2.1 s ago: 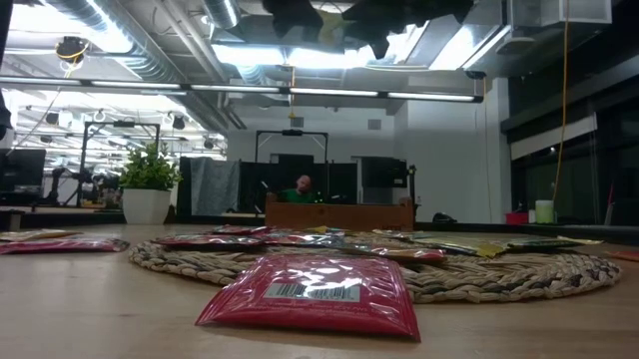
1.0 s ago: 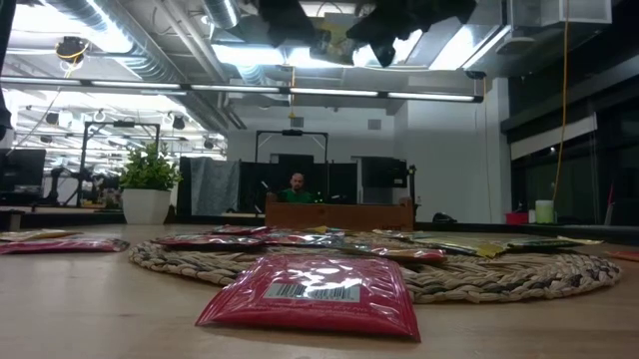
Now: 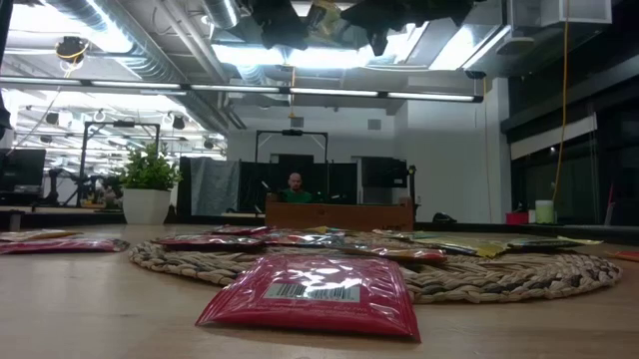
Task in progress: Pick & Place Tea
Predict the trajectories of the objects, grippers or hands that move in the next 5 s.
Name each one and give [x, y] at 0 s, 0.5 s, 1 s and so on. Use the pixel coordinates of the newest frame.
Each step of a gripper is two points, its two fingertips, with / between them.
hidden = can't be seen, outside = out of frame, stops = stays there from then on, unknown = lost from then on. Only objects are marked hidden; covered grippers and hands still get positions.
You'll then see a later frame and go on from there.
yellow tea packet: [326, 22] [326, 20] [325, 27] [325, 63] [316, 118] [307, 151] [296, 170] [290, 184] [290, 194] [291, 203] [291, 204]
robot's left gripper: [307, 48]/[307, 36] [314, 36]/[313, 29] [312, 34]/[312, 34] [308, 65]/[308, 65] [301, 123]/[301, 122] [291, 151]/[291, 151] [276, 174]/[276, 174] [274, 175]/[274, 175] [274, 190]/[274, 190] [278, 189]/[276, 189] [283, 183]/[281, 185]
robot's right gripper: [340, 15]/[340, 15] [340, 13]/[340, 14] [341, 11]/[340, 14] outside outside outside outside outside stops

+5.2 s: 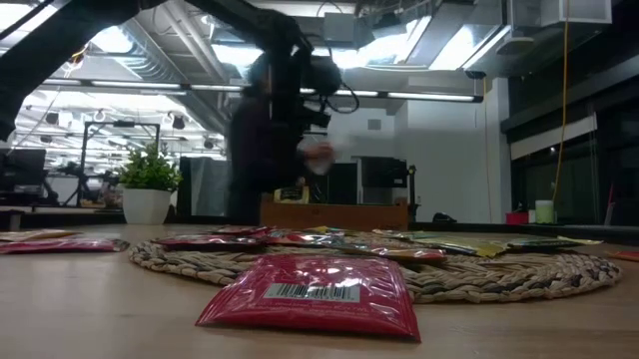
robot's left gripper: [288, 170]/[287, 171] [308, 104]/[308, 102] [310, 38]/[310, 33] [313, 7]/[312, 1] outside outside [295, 16]/[295, 9] [291, 9]/[290, 2] outside outside outside
robot's right gripper: outside outside [413, 20]/[411, 24] [426, 29]/[424, 33] [427, 57]/[426, 61] [426, 58]/[424, 63] [468, 51]/[466, 57] [501, 79]/[506, 88] [519, 130]/[543, 139] [544, 194]/[571, 201] [539, 232]/[571, 240]

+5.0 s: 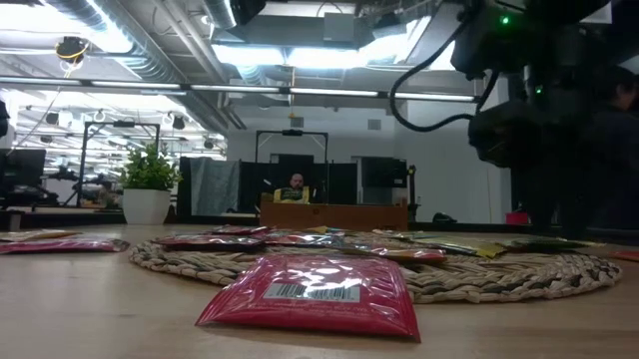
yellow-green tea packet: [547, 243] [560, 244] [563, 247] [564, 246] [563, 240] [570, 239] [573, 244] stops
red tea packet with barcode: [313, 296] [313, 296] [313, 296] [313, 296] [313, 296] [313, 296] [313, 296] [313, 296] [313, 296] [299, 300] [281, 305]
robot's right gripper: [539, 232]/[571, 240] [555, 238]/[586, 242] [549, 246]/[581, 250] [561, 248]/[568, 249] [567, 249]/[568, 249] [568, 216]/[568, 216] [539, 201]/[541, 201] [523, 217]/[553, 222] [540, 237]/[570, 239] [553, 254]/[582, 254] [554, 260]/[556, 260]

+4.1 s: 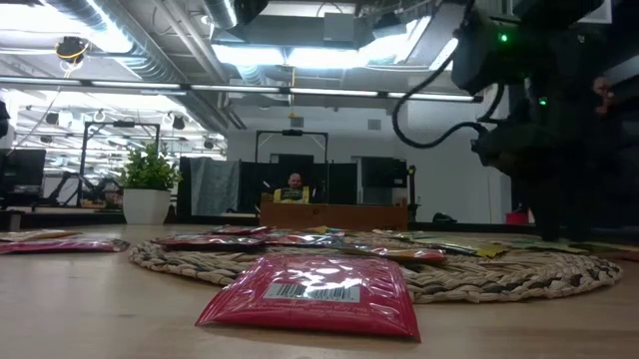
yellow-green tea packet: [573, 246] [571, 245] [570, 245] [534, 197] [476, 118] [419, 39] [388, 9] [375, 11] [366, 12] stops
red tea packet with barcode: [313, 296] [295, 301] [277, 306] [272, 308] [277, 307] [282, 306] stops
robot's left gripper: outside outside outside outside outside [304, 2]/outside [320, 2]/outside [328, 2]/outside [330, 3]/outside [332, 14]/outside [335, 7]/[336, 5]
robot's right gripper: [548, 244]/[578, 245] [553, 258]/[580, 258] [554, 260]/[556, 260] [516, 195]/[516, 195] [405, 78]/[405, 78] [377, 26]/[377, 26] [361, 8]/[361, 8] [358, 5]/[359, 5] [348, 16]/[348, 16] stops

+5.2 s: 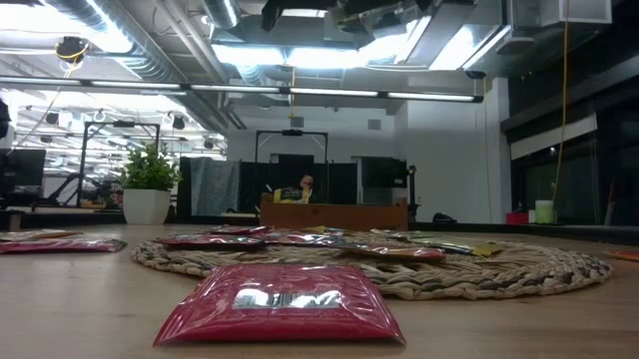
robot's left gripper: [334, 6]/[335, 5] outside outside outside outside outside outside outside outside outside outside
robot's right gripper: [346, 13]/[347, 15] outside outside outside outside outside outside outside outside outside outside

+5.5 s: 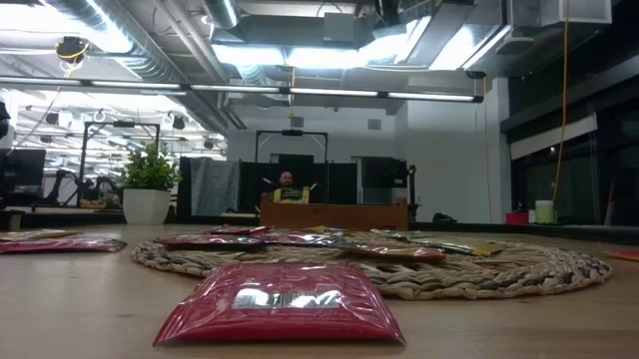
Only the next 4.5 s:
robot's right gripper: outside outside outside outside outside [338, 8]/[338, 8] [338, 8]/[338, 8] [338, 1]/[338, 9] outside outside

